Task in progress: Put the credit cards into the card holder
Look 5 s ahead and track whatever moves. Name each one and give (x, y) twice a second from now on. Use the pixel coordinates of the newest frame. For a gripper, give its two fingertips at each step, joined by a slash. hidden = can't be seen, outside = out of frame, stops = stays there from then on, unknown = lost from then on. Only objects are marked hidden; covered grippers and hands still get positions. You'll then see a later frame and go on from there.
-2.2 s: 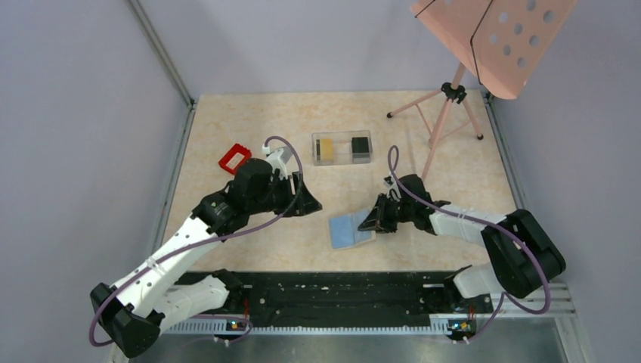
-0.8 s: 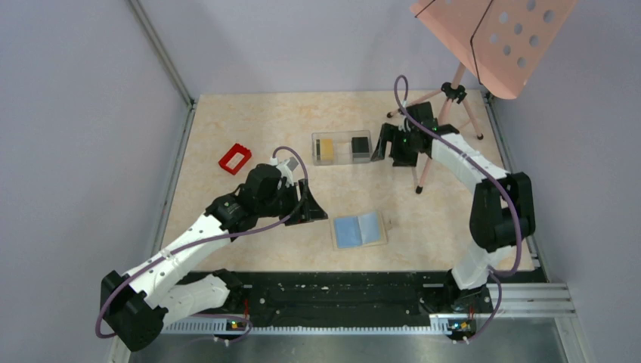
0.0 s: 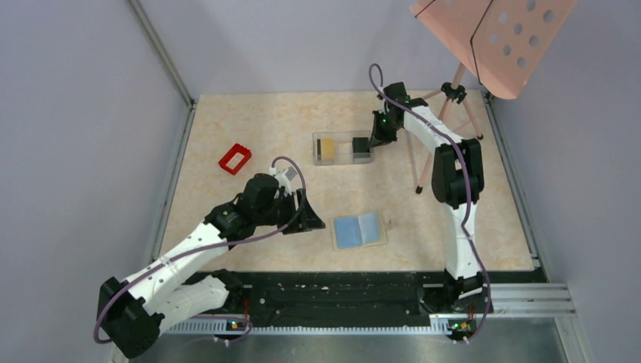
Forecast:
clear plastic card tray: (343, 147) (331, 171) (318, 196) (310, 211) (309, 210) (306, 205) stops
black credit card: (361, 146) (349, 167) (336, 191) (329, 205) stops
robot's left gripper: (312, 228)/(324, 225) (307, 226)/(319, 222) (309, 221)/(321, 216) (314, 212)/(324, 208) (300, 207)/(308, 203) (301, 197)/(312, 193) (313, 206)/(321, 202) (320, 210)/(324, 208) stops
robot's right gripper: (370, 147)/(371, 147) (359, 168)/(359, 168) (338, 200)/(343, 201) (329, 201)/(334, 202) (335, 198)/(346, 200) (329, 204)/(339, 206) stops

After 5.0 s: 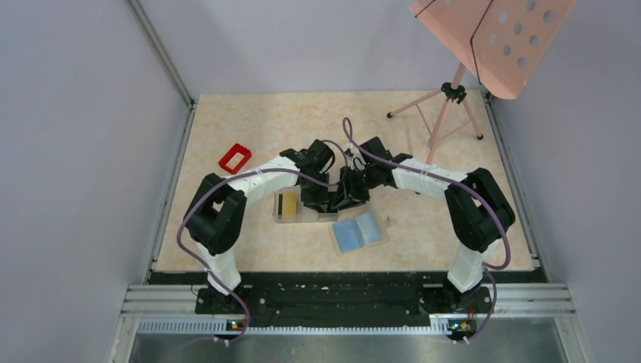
clear plastic card tray: (306, 205) (306, 205) (306, 205) (306, 205) (306, 205) (306, 205) (306, 201) (307, 194) stops
black credit card: (325, 203) (325, 203) (325, 203) (324, 203) (324, 202) (323, 190) (313, 190) (307, 208) (313, 221) (330, 228) (341, 229)
robot's left gripper: (320, 210)/(326, 210) (321, 211)/(321, 211) (326, 204)/(326, 204) (330, 204)/(331, 204) (335, 204)/(335, 204) (327, 195)/(327, 195) (306, 186)/(306, 186) (301, 210)/(301, 210) (308, 222)/(308, 222) (327, 233)/(327, 233) (336, 230)/(336, 230)
robot's right gripper: (332, 207)/(338, 208) (333, 208)/(339, 209) (333, 208)/(339, 209) (333, 209)/(339, 210) (333, 209)/(339, 210) (336, 209)/(342, 211) (335, 203)/(338, 203) (336, 189)/(336, 189) (333, 186)/(345, 187) (376, 209)/(387, 211) (379, 230)/(383, 231)

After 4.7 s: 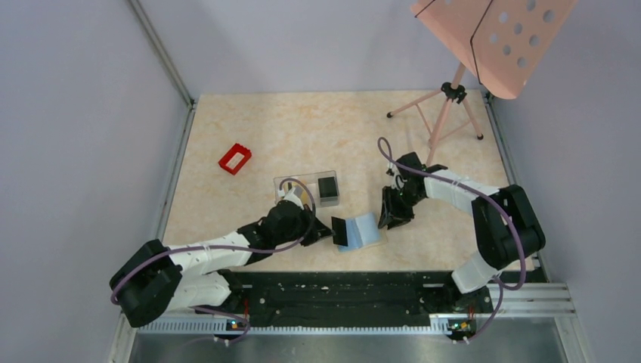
black credit card: (340, 231) (342, 229) (342, 232) (344, 231) (348, 230) (350, 230) (346, 231) (352, 232) (359, 233) (367, 233) (376, 234)
robot's left gripper: (334, 232)/(334, 232) (336, 230)/(336, 230) (337, 232)/(337, 232) (339, 233)/(339, 233) (343, 232)/(343, 232) (345, 232)/(345, 232) (341, 234)/(341, 234) (347, 234)/(347, 234) (353, 235)/(353, 235) (359, 235)/(366, 232) (370, 236)/(379, 234)
robot's right gripper: (380, 226)/(387, 227) (378, 229)/(384, 230) (371, 222)/(372, 222) (375, 236)/(376, 236) (375, 237)/(376, 237) (375, 237)/(376, 237) (375, 237)/(376, 237) (375, 237)/(376, 237) (374, 230)/(382, 231) (378, 229)/(390, 231) (379, 230)/(390, 232)

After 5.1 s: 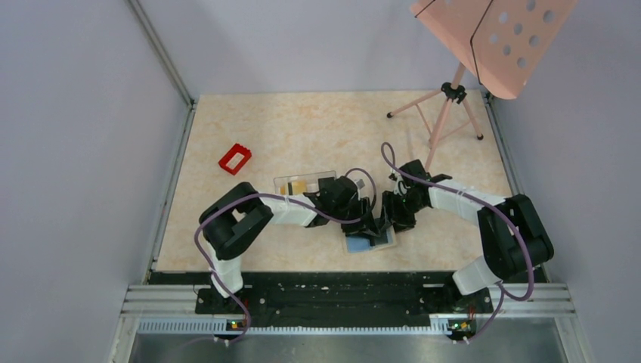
robot's left gripper: (370, 237)/(380, 234) (356, 234)/(369, 232) (346, 238)/(347, 238) (344, 242)/(344, 242) (343, 240)/(348, 239) (320, 196)/(327, 191) (313, 185)/(318, 182) (319, 191)/(324, 189) (324, 193)/(324, 193) stops
robot's right gripper: (378, 230)/(390, 232) (377, 219)/(394, 220) (363, 228)/(364, 228) (367, 231)/(368, 231) (372, 227)/(374, 226) (352, 200)/(363, 200) (335, 189)/(346, 191) stops

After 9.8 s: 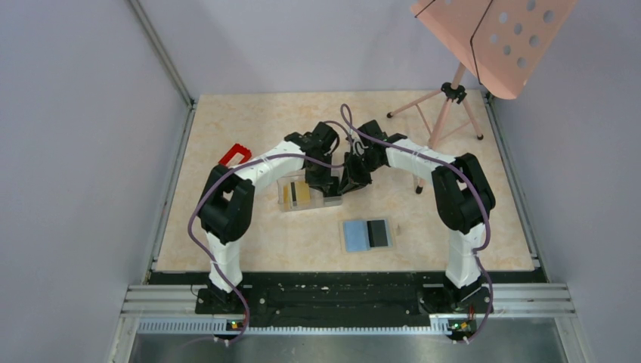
robot's left gripper: (324, 191)/(327, 191) (326, 189)/(329, 189) (329, 187)/(332, 186) (339, 185)/(341, 184) (335, 186)/(340, 185) (322, 183)/(326, 180) (327, 191)/(327, 191) (331, 187)/(332, 187) (336, 191)/(338, 191) (325, 191)/(332, 190) (323, 194)/(329, 192)
robot's right gripper: (339, 193)/(341, 193) (340, 193)/(341, 193) (340, 193)/(342, 193) (341, 193)/(343, 193) (340, 193)/(343, 193) (338, 180)/(345, 180) (342, 184)/(345, 184) (342, 186)/(345, 186) (343, 188)/(345, 188) (344, 189)/(346, 189) (343, 185)/(343, 185)

